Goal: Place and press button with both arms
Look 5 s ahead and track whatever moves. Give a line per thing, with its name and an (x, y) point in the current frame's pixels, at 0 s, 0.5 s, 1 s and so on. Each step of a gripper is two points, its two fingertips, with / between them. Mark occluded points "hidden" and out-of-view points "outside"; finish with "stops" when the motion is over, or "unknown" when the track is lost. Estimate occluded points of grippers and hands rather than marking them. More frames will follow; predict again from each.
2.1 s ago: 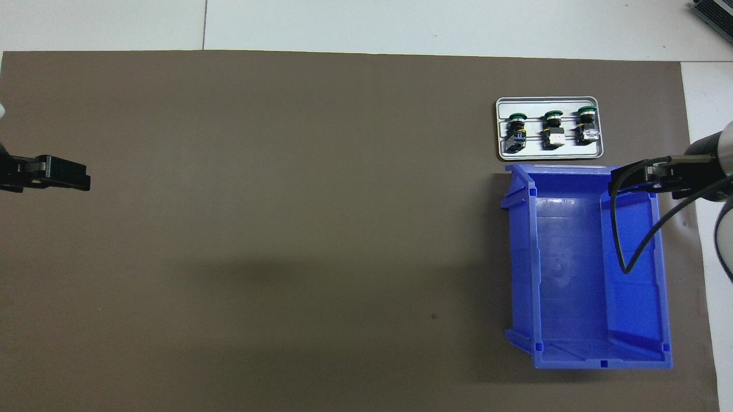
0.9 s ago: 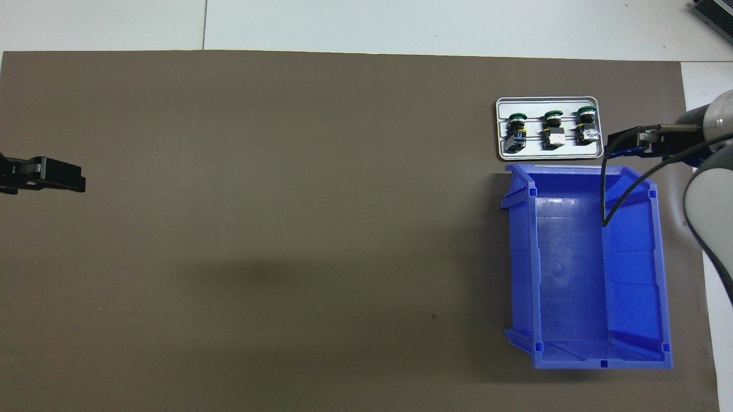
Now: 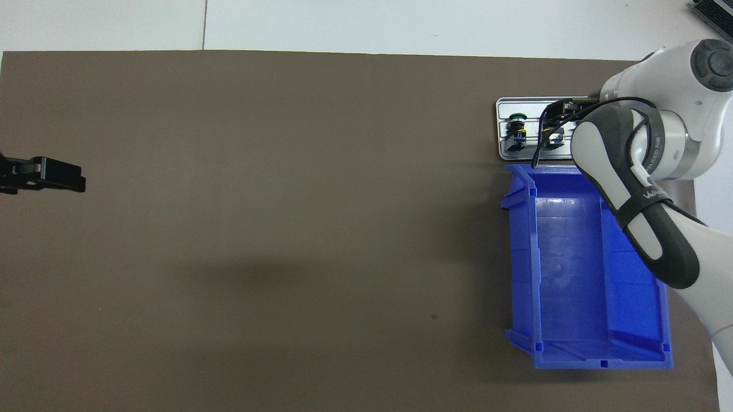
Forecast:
green push button: (553, 129) (553, 129) (555, 121) (558, 113) (559, 108) hidden hidden hidden hidden hidden hidden
robot's right gripper: (591, 121)/(550, 119) (576, 129)/(539, 129) (562, 134)/(540, 134) (573, 124)/(555, 122) (515, 129)/(499, 117) (424, 161)/(414, 142) (358, 170)/(358, 149) (307, 202)/(309, 183) (304, 217)/(305, 199) (308, 236)/(308, 217) (306, 240)/(306, 200)

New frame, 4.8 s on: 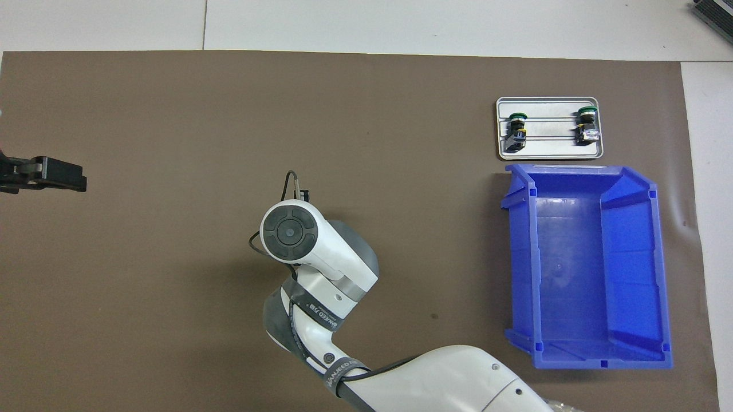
robot's left gripper: (77, 183)/(13, 186) (97, 183)/(35, 172) (183, 198)/(138, 164) (232, 232)/(216, 184) (251, 239)/(244, 192) (287, 245)/(280, 201) (323, 256)/(315, 217) (324, 260)/(317, 222) (324, 254)/(318, 223) (321, 242)/(318, 226) (311, 222)/(306, 206)
robot's right gripper: (305, 242)/(305, 211) (337, 222)/(335, 178) (440, 202)/(425, 156) (555, 203)/(515, 166) (633, 199)/(577, 184) (673, 192)/(613, 193) (673, 189)/(612, 192) (673, 189)/(612, 191) (674, 190)/(612, 192) (674, 196)/(612, 195) (669, 199)/(608, 196)

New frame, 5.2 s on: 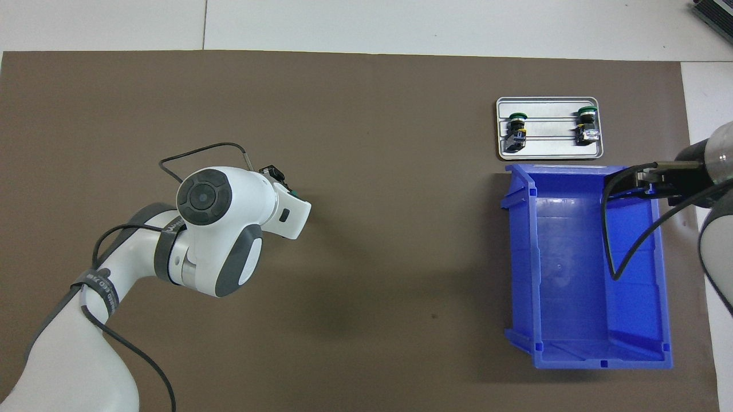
green push button: hidden (273, 192) (258, 201) (255, 211) (271, 222) (279, 230) (279, 237) stops
robot's left gripper: (297, 208)/(291, 192) (278, 200)/(272, 183) (252, 200)/(248, 183) (266, 216)/(261, 199) (282, 228)/(277, 212) (293, 228)/(288, 212) (292, 247)/(288, 230) (290, 248)/(286, 231) (290, 250)/(286, 231) (288, 256)/(281, 226) (284, 261)/(275, 223)

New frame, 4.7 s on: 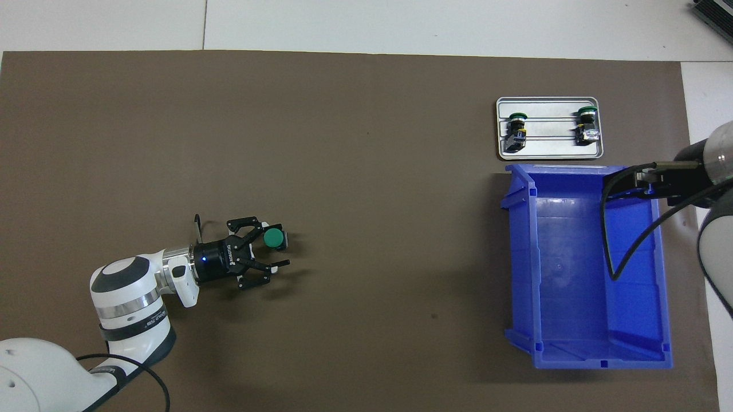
robot's left gripper: (287, 257)/(280, 225) (283, 263)/(274, 224) (267, 263)/(258, 227) (228, 240)/(216, 210) (195, 185)/(187, 160) (177, 173)/(168, 153) (191, 197)/(174, 188) (242, 200)/(241, 199) (263, 220)/(262, 220) (267, 227)/(267, 227) (274, 234)/(273, 234)

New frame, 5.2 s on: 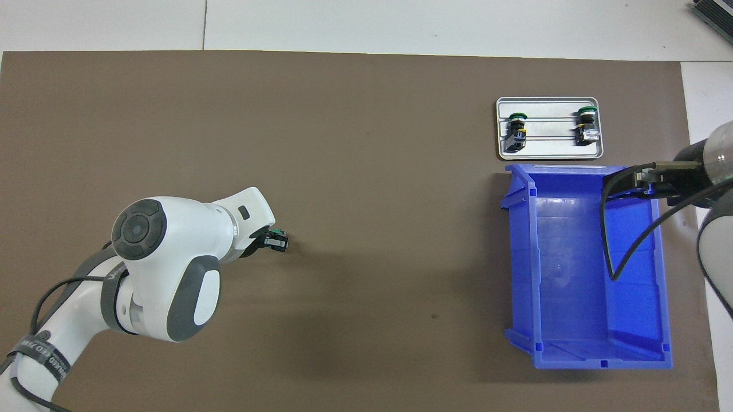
robot's left gripper: (275, 235)/(274, 235) (274, 233)/(273, 233) (272, 230)/(272, 230) (214, 211)/(213, 211) (89, 210)/(89, 210) (86, 199)/(61, 198) (103, 186)/(42, 182) (97, 172)/(35, 168) (83, 150)/(18, 148) (83, 150)/(17, 149) (78, 159)/(14, 159)
robot's right gripper: (668, 199)/(606, 196) (668, 199)/(606, 196) (668, 199)/(606, 196) (654, 197)/(593, 194) (576, 203)/(517, 193) (458, 224)/(410, 201) (372, 229)/(337, 196) (313, 247)/(288, 212) (289, 244)/(270, 210) (288, 244)/(271, 211) (291, 250)/(275, 217)

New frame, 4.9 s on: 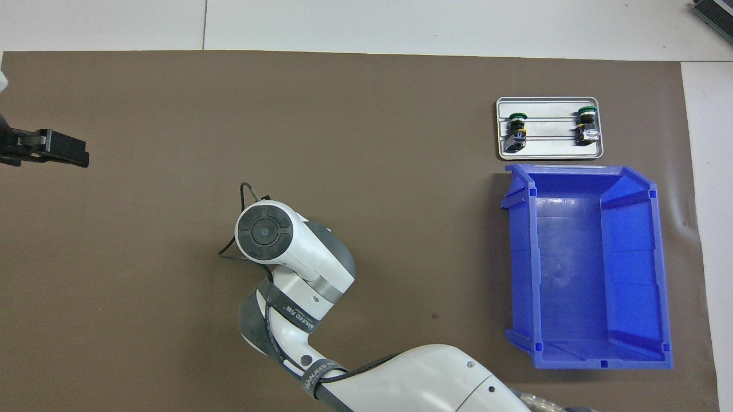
robot's right gripper: (292, 248)/(275, 216) (289, 256)/(273, 223) (284, 256)/(272, 230) (281, 251)/(273, 233) (304, 227)/(292, 210) (406, 213)/(388, 198) (524, 219)/(501, 211) (593, 204)/(571, 205) (588, 195)/(569, 197) (580, 201)/(561, 203) (570, 208)/(552, 209)

